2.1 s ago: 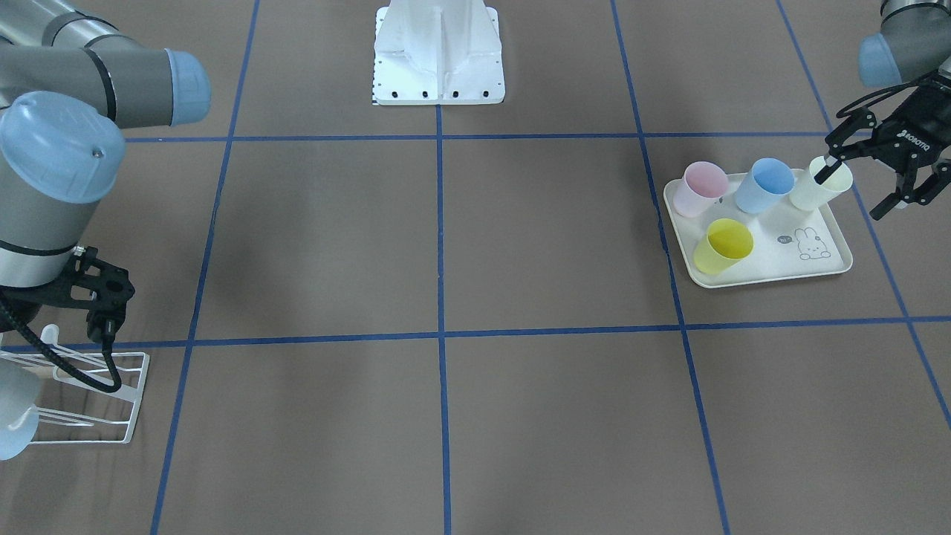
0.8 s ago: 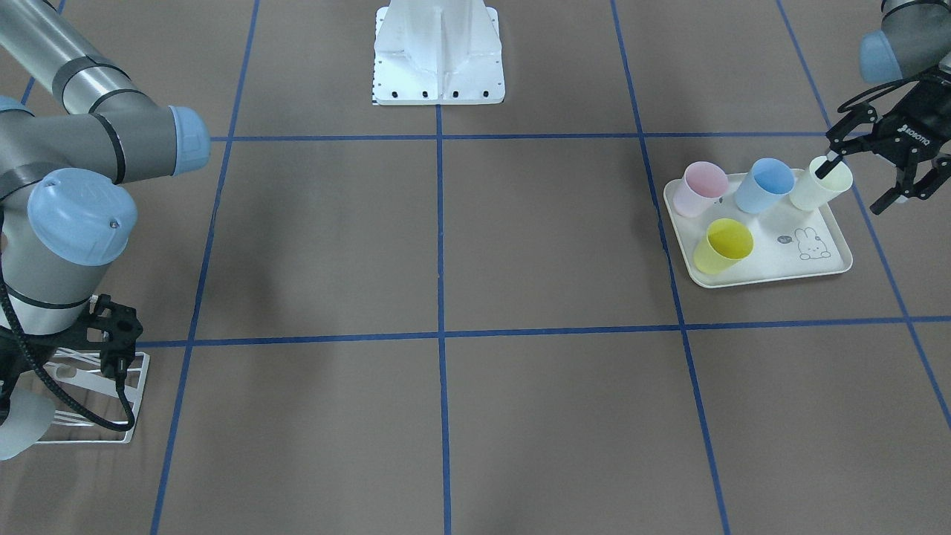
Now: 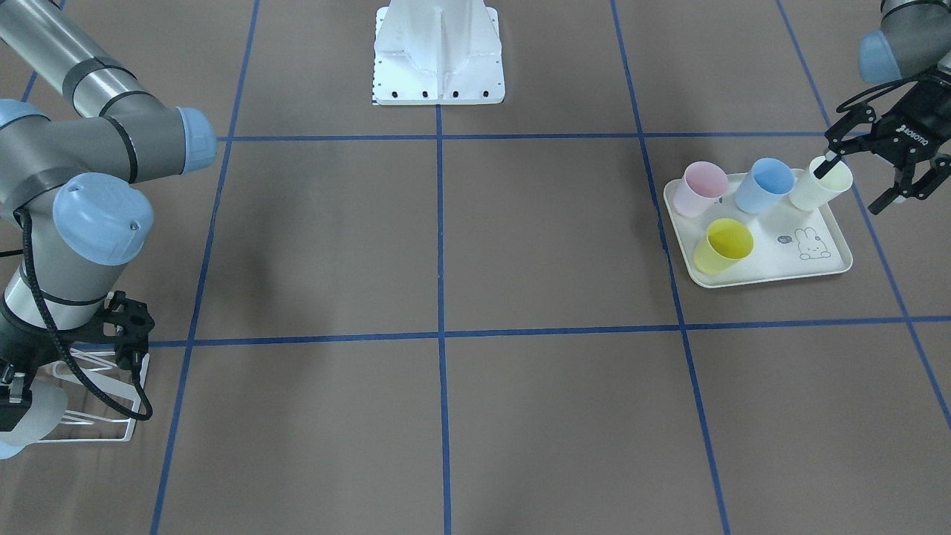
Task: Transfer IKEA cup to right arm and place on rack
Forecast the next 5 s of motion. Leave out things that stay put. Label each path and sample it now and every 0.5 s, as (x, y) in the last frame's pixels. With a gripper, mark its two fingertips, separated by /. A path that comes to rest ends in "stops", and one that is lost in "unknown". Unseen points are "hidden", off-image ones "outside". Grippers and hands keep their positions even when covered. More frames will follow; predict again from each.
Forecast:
pale grey cup: (27, 415) (34, 418) (42, 422) stops
yellow cup: (722, 247) (722, 247) (722, 247) (722, 247) (722, 247) (722, 247) (722, 247) (721, 248) (718, 249) (720, 247) (679, 224)
robot's left gripper: (869, 211)/(818, 178) (869, 211)/(817, 179) (871, 213)/(819, 181) (868, 220)/(816, 191) (809, 230)/(760, 206) (775, 242)/(727, 224) (770, 255)/(737, 244) (751, 256)/(739, 253) (747, 256)/(742, 254) (750, 255)/(749, 255) (737, 240)/(736, 240)
robot's right gripper: outside (0, 370)/outside (38, 354)/(13, 415) (132, 305)/(81, 358) (229, 265)/(167, 308) (275, 250)/(212, 290) (291, 241)/(229, 282) (291, 242)/(229, 284) (290, 243)/(229, 284) (295, 242)/(235, 283) (336, 235)/(285, 278)

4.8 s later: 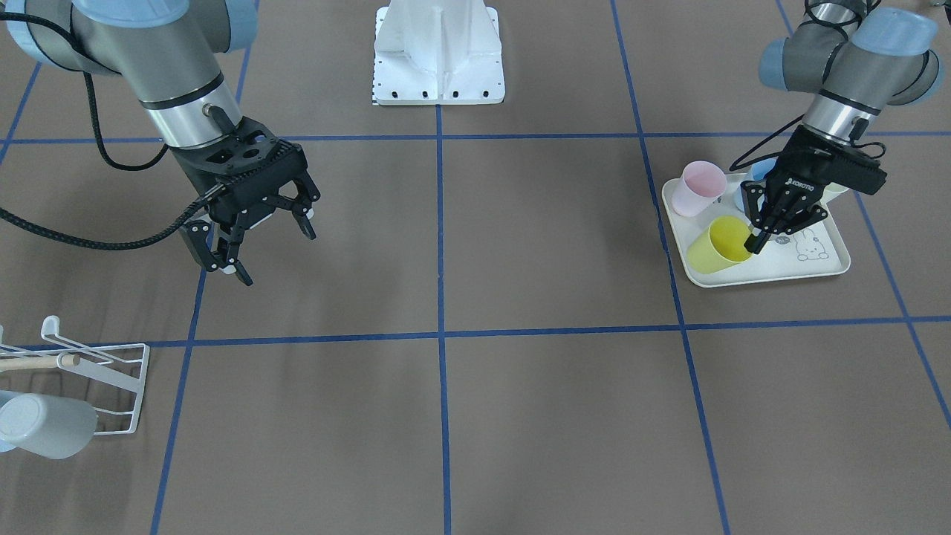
yellow cup: (721, 245) (634, 201) (547, 157) (476, 125) (472, 140) (468, 154) (467, 170) (469, 178) stops
robot's left gripper: (751, 251)/(750, 251) (704, 221)/(703, 221) (584, 179)/(583, 179) (507, 136)/(506, 136) (498, 155)/(497, 154) (498, 170)/(497, 170) (497, 184)/(496, 184) (501, 193)/(501, 193) (503, 190)/(502, 190) stops
robot's right gripper: (308, 238)/(251, 279) (371, 230)/(326, 274) (431, 208)/(393, 249) (465, 186)/(434, 228) (474, 169)/(446, 213) (477, 164)/(449, 208) stops

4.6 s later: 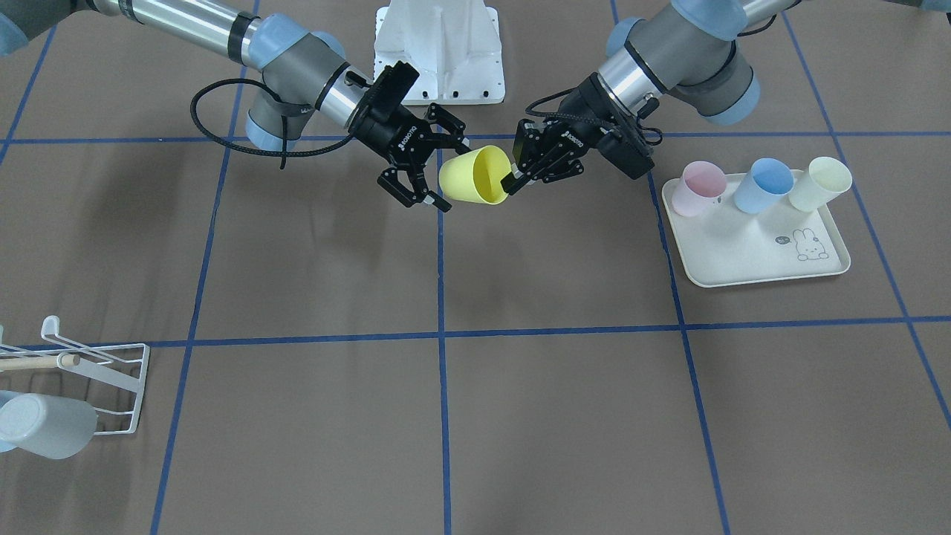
yellow cup: (475, 175) (475, 175) (474, 175) (473, 176) (471, 178) (437, 199) (395, 226) hidden hidden hidden hidden
robot's left gripper: (506, 189)/(505, 189) (508, 190)/(508, 189) (505, 188)/(505, 188) (505, 187)/(504, 187) (507, 187)/(501, 182) (579, 200)/(539, 172) (712, 220)/(667, 189) (797, 219)/(747, 187) (884, 224)/(825, 195) (892, 220)/(832, 191) (891, 218)/(832, 189)
robot's right gripper: (478, 164)/(451, 207) (478, 162)/(451, 205) (478, 162)/(451, 205) (479, 166)/(456, 203) (477, 169)/(457, 202) (452, 182)/(431, 213) (389, 223)/(362, 250) (330, 232)/(295, 254) (172, 252)/(127, 273) outside outside

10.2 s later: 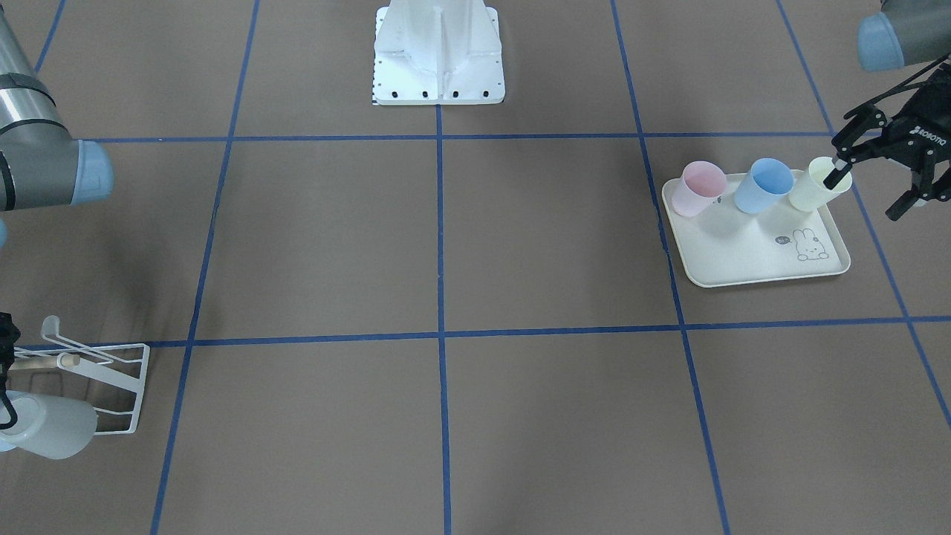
robot's left gripper: (888, 217)/(829, 188) (888, 217)/(829, 188) (886, 216)/(828, 187) (891, 215)/(831, 186) (915, 216)/(850, 193) (892, 197)/(832, 177) (895, 182)/(838, 167) (885, 187)/(832, 173) (870, 191)/(823, 177) (842, 190)/(835, 188) (842, 190)/(841, 189)
robot's right gripper: outside outside outside outside (10, 312)/outside (131, 240)/(66, 287) (185, 215)/(128, 260) stops

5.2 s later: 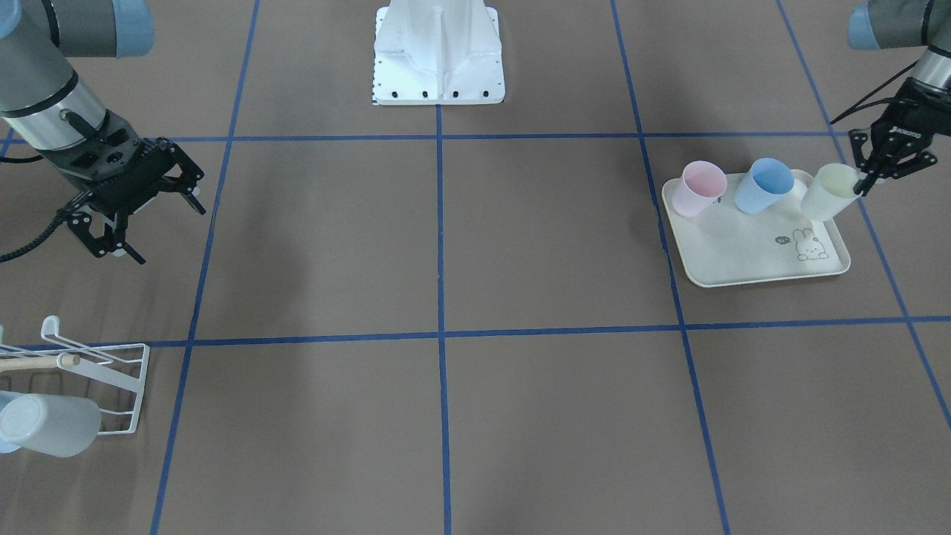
cream white cup: (832, 192) (851, 189) (746, 156) (625, 119) (511, 86) (489, 99) (467, 112) (444, 125) (445, 134) (443, 145) (438, 156)
robot's left gripper: (857, 194)/(856, 194) (893, 197)/(892, 196) (829, 152)/(828, 151) (703, 97)/(702, 96) (538, 101)/(537, 100) (492, 116)/(491, 115) (474, 133)/(473, 132) (474, 145)/(473, 144) (474, 149)/(473, 148) (475, 151)/(474, 150) (480, 154)/(469, 146)
robot's right gripper: (199, 213)/(145, 258) (247, 212)/(201, 258) (314, 207)/(275, 251) (379, 174)/(347, 216) (426, 145)/(397, 187) (445, 140)/(418, 183) (450, 134)/(424, 178) (451, 131)/(425, 175) (451, 131)/(426, 174) (452, 134)/(430, 172) (449, 141)/(430, 173)

